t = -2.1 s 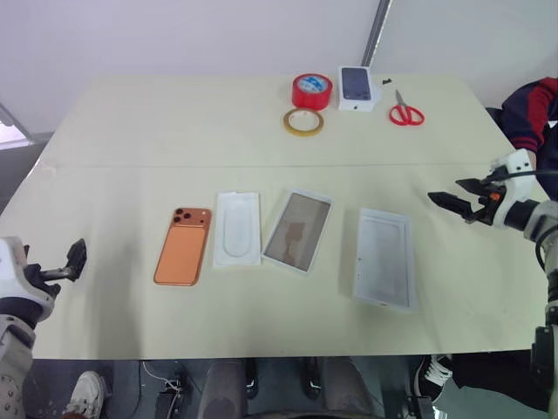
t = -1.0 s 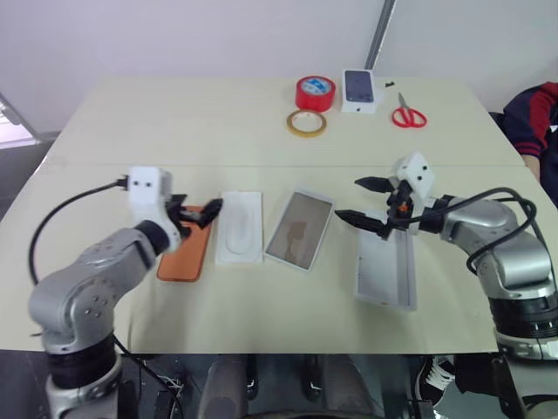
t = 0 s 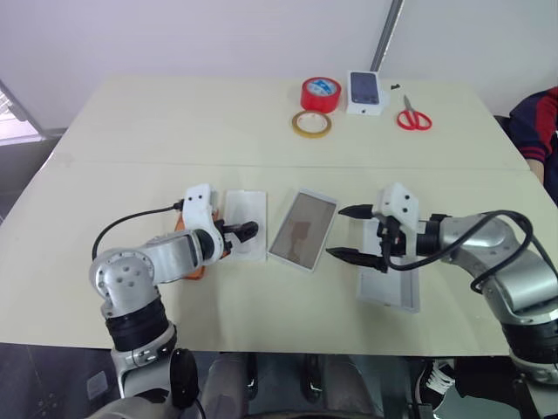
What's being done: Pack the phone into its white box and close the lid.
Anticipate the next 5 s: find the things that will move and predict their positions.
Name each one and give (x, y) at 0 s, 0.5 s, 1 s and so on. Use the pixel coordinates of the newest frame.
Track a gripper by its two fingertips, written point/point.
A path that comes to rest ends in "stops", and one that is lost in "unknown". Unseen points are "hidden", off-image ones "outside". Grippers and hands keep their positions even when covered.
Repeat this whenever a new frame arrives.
orange phone: (191, 243) (190, 243) (188, 243) (188, 243) (189, 242) (189, 242) (188, 243) (188, 243) (183, 243) stops
white moulded insert tray: (245, 226) (242, 216) (235, 205) (224, 199) (227, 199) (255, 206) (280, 221) (281, 232) (277, 232) (274, 231) (272, 230)
white box base with brown interior: (303, 230) (304, 230) (305, 231) (298, 233) (285, 233) (281, 233) (280, 233) (281, 233) (277, 233) (274, 232) (272, 231)
left gripper: (258, 226)/(234, 232) (242, 219)/(230, 224) (223, 211)/(220, 215) (211, 205)/(210, 209) (213, 204)/(212, 207) (242, 210)/(241, 213) (271, 219)/(261, 223) (273, 219)/(251, 221) (243, 216)/(211, 210) (217, 252)/(187, 230) (198, 247)/(167, 232)
right gripper: (326, 250)/(338, 212) (312, 264)/(323, 225) (296, 277)/(306, 242) (284, 280)/(293, 255) (283, 271)/(290, 240) (306, 254)/(315, 214) (326, 241)/(338, 205) (321, 232)/(331, 203) (298, 206)/(300, 203) (265, 210)/(267, 207) (250, 218)/(252, 215)

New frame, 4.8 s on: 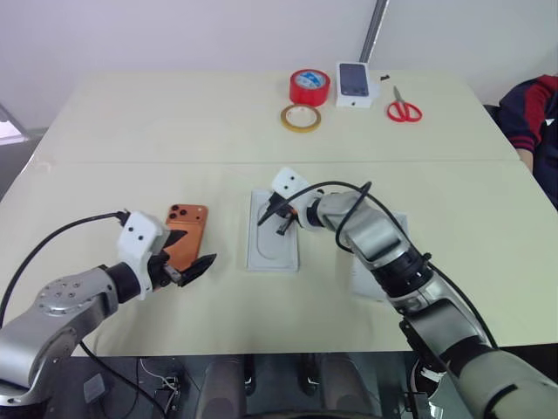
orange phone: (180, 244) (178, 243) (178, 243) (185, 243) (189, 242) (188, 236) (186, 233) (186, 234) (187, 237) (186, 220) (268, 216)
left gripper: (216, 255)/(187, 232) (171, 236)/(137, 232) (180, 243)/(148, 246) (194, 243)/(164, 249) (200, 241)/(171, 249) (205, 244)/(178, 251) (205, 242)/(181, 249) (198, 238)/(184, 244) (189, 238)/(185, 243) (182, 225)/(179, 230) (264, 219)/(261, 223)
right gripper: (266, 214)/(268, 211) (226, 223)/(228, 221) (196, 249)/(198, 246) (198, 249)/(200, 246) (200, 249)/(202, 246) (199, 249)/(201, 246) (198, 249)/(200, 247) (199, 250)/(201, 247) (209, 237)/(211, 234) (234, 220)/(235, 217) (305, 205)/(306, 203)

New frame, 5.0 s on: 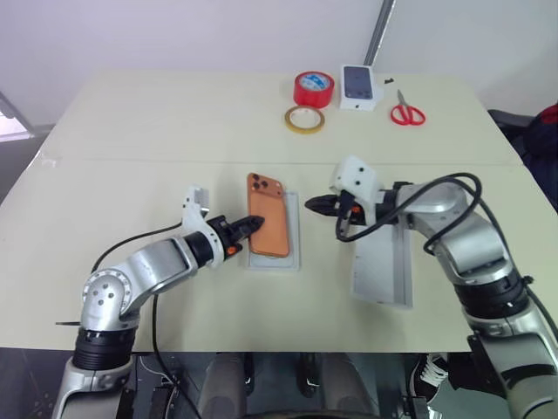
orange phone: (268, 216) (275, 225) (278, 227) (278, 228) (277, 229) (277, 230) (302, 240) (333, 252) (364, 264) stops
white moulded insert tray: (275, 230) (276, 230) (279, 231) (278, 231) (277, 231) (277, 231) (302, 241) (334, 253) (365, 265) stops
white box base with brown interior: (275, 231) (276, 231) (279, 232) (278, 232) (277, 232) (277, 232) (302, 242) (334, 254) (365, 265) stops
white box lid with orange phone picture: (383, 257) (385, 258) (385, 259) (384, 259) (384, 258) (384, 258) (398, 265) (416, 273) (433, 281) stops
left gripper: (264, 219)/(261, 223) (271, 228)/(268, 232) (281, 227)/(271, 232) (286, 223)/(271, 230) (246, 212)/(238, 216) (250, 226)/(248, 228) (277, 239)/(275, 241) (306, 251)/(305, 253) (336, 263)/(334, 264) (336, 255)/(334, 257) (336, 246)/(335, 248)
right gripper: (305, 205)/(306, 203) (336, 230)/(337, 229) (335, 229)/(336, 227) (335, 229)/(336, 227) (329, 222)/(330, 220) (308, 226)/(309, 223) (326, 236)/(328, 234) (355, 248)/(357, 246) (385, 260)/(386, 258) (394, 248)/(396, 245) (406, 236)/(408, 234)

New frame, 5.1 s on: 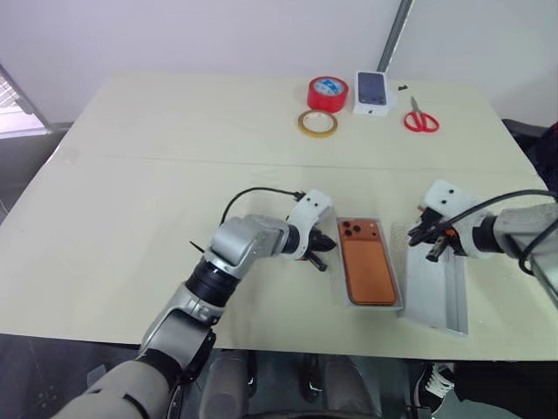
white box lid with orange phone picture: (435, 280) (442, 279) (450, 278) (437, 258) (353, 201) (308, 236) (335, 244) (341, 251) (337, 252) (356, 255) (371, 255)
left gripper: (337, 244)/(335, 246) (326, 242)/(324, 244) (310, 239)/(308, 242) (295, 232)/(293, 235) (260, 212)/(258, 214) (273, 212)/(272, 214) (317, 218)/(316, 221) (319, 225)/(317, 228) (309, 244)/(307, 247) (325, 251)/(323, 253) (338, 252)/(337, 254)
right gripper: (408, 234)/(410, 231) (410, 245)/(413, 243) (409, 257)/(413, 258) (397, 241)/(399, 244) (335, 175)/(337, 178) (294, 209)/(297, 212) (352, 213)/(356, 215) (381, 221)/(385, 221) (366, 246)/(368, 244) (385, 248)/(386, 245) (396, 250)/(398, 247)

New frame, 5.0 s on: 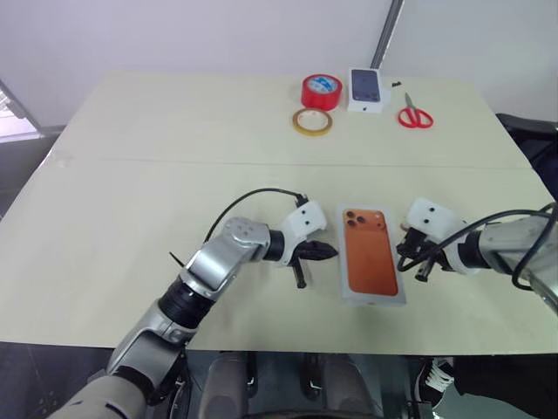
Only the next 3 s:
left gripper: (338, 252)/(337, 254) (338, 253)/(337, 255) (338, 254)/(337, 256) (336, 252)/(334, 254) (344, 238)/(342, 240) (340, 236)/(339, 238) (244, 207)/(243, 209)
right gripper: (396, 250)/(398, 247) (397, 253)/(399, 251) (398, 257)/(399, 255) (398, 261)/(399, 258) (387, 290)/(388, 287) (381, 285)/(382, 282) (410, 216)/(411, 214)

